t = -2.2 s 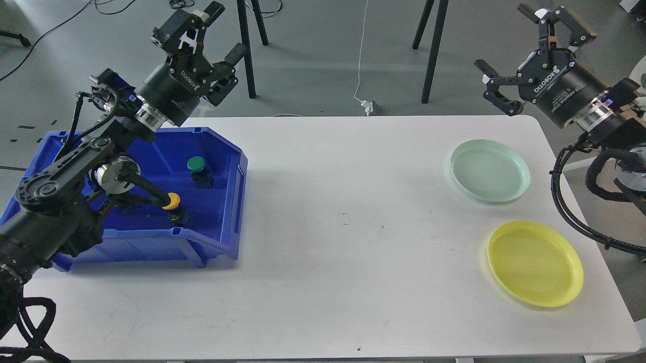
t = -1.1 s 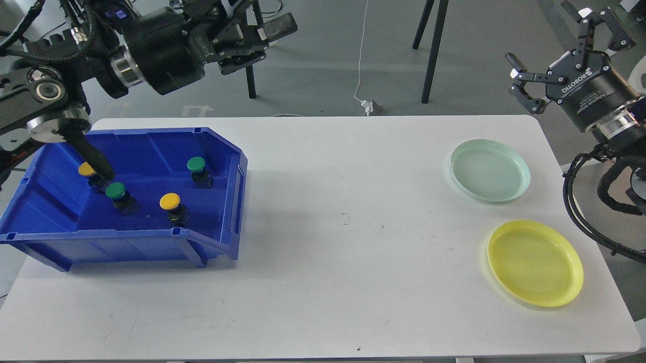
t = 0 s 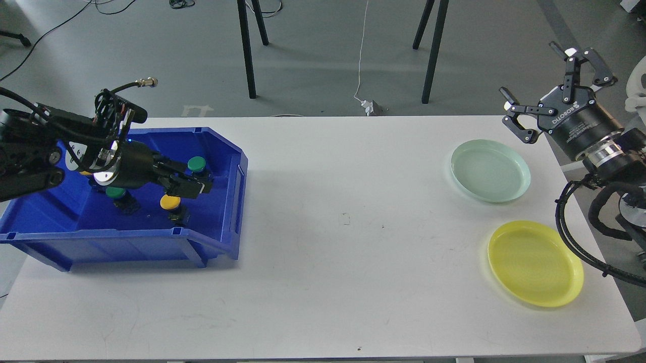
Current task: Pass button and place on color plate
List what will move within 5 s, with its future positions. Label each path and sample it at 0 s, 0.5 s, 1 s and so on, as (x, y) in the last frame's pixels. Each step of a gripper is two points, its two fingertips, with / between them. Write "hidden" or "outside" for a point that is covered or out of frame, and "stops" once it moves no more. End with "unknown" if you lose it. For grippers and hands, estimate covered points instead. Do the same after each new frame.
yellow push button: (175, 209) (175, 209) (175, 209) (175, 209) (176, 209) (190, 188) (272, 133) (383, 106) (417, 121) (421, 125) (421, 125)
robot's left gripper: (205, 188)/(180, 173) (194, 204)/(169, 190) (184, 202)/(158, 188) (182, 205)/(157, 193) (178, 205)/(163, 197) (173, 198)/(169, 196) (232, 87)/(228, 88) (399, 129)/(396, 132) (395, 114)/(393, 118) (400, 118)/(397, 122) (400, 118)/(397, 122)
robot's right gripper: (552, 44)/(505, 86) (552, 47)/(505, 88) (550, 52)/(504, 93) (550, 55)/(504, 95) (555, 59)/(508, 98) (554, 63)/(508, 101) (603, 31)/(542, 67) (631, 47)/(569, 85) (502, 82)/(457, 125) (467, 99)/(429, 143) (451, 97)/(419, 134)

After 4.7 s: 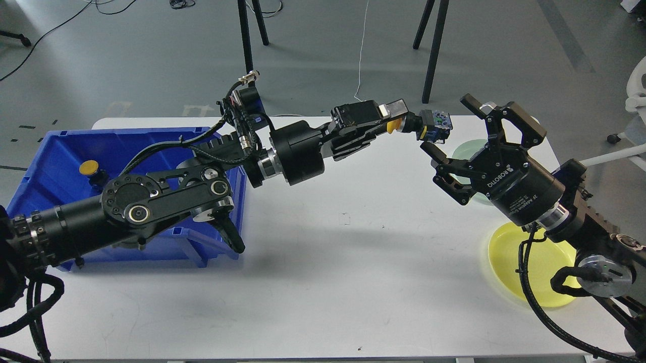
yellow push button: (421, 125) (421, 125) (418, 128) (417, 129) (445, 118) (536, 188) (543, 240) (539, 254) (550, 248) stops
robot's left gripper: (400, 118)/(397, 122) (400, 118)/(397, 122) (399, 118)/(397, 122) (400, 109)/(392, 126) (401, 107)/(391, 128) (401, 106)/(390, 129) (400, 106)/(390, 129) (401, 106)/(391, 129) (400, 105)/(390, 128) (296, 52)/(299, 83) (204, 78)/(203, 105)
robot's right gripper: (461, 99)/(426, 139) (438, 103)/(415, 132) (421, 119)/(417, 126) (418, 125)/(418, 126) (441, 115)/(440, 115) (543, 175)/(543, 175) (550, 241)/(550, 242) (549, 248)/(533, 261) (564, 240)/(528, 266) (591, 121)/(540, 151) (542, 43)/(491, 82)

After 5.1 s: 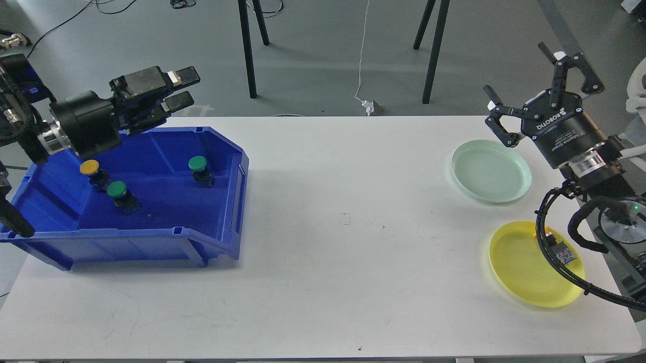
green push button: (122, 198) (122, 198) (122, 198) (122, 198) (122, 198) (123, 198) (133, 176) (160, 119) (247, 73) (381, 76) (408, 90)
robot's left gripper: (191, 85)/(184, 106) (142, 173)/(113, 172) (127, 180)/(96, 176) (127, 192)/(95, 188) (130, 191)/(98, 187) (128, 196)/(101, 193) (125, 194)/(120, 194) (116, 157)/(112, 157) (244, 36)/(244, 41) (389, 90)/(389, 95) (390, 90)/(390, 95)
robot's right gripper: (540, 46)/(489, 84) (538, 63)/(489, 100) (541, 69)/(492, 105) (544, 70)/(495, 106) (545, 75)/(497, 110) (546, 77)/(498, 112) (547, 84)/(499, 119) (547, 86)/(499, 120) (576, 85)/(526, 121) (556, 106)/(514, 145) (471, 72)/(428, 116)

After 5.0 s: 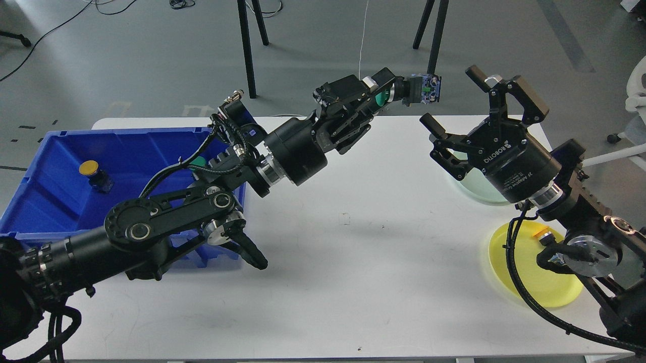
green push button: (409, 91) (407, 96) (410, 106) (412, 108) (417, 114) (417, 114) (416, 114) (416, 115) (426, 114) (484, 114) (536, 147)
robot's left gripper: (390, 90)/(390, 95) (390, 92)/(389, 95) (393, 104)/(390, 106) (395, 107)/(393, 109) (401, 114)/(398, 116) (401, 113)/(398, 115) (401, 114)/(398, 116) (403, 112)/(393, 120) (403, 111)/(389, 122) stops
robot's right gripper: (470, 71)/(427, 115) (495, 84)/(452, 127) (483, 98)/(441, 141) (463, 92)/(423, 136) (447, 87)/(414, 129) (432, 91)/(410, 123) (424, 99)/(415, 112) (420, 104)/(417, 108) (420, 106)/(418, 110) (502, 103)/(499, 105) (550, 145)/(548, 148)

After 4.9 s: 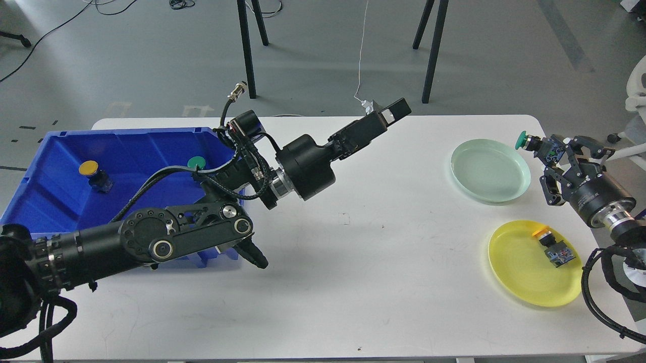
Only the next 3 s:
green push button: (540, 146) (516, 152) (504, 159) (486, 164) (468, 168) (459, 170) (462, 170)
robot's left gripper: (402, 111)/(387, 123) (402, 111)/(387, 124) (401, 111)/(387, 123) (401, 111)/(386, 123) (401, 111)/(386, 124) (399, 107)/(385, 121) (319, 40)/(320, 70)
robot's right gripper: (549, 142)/(547, 144) (525, 147)/(524, 150) (513, 154)/(511, 161) (516, 150)/(510, 167) (519, 138)/(506, 172) (519, 115)/(499, 149) (514, 69)/(481, 105)

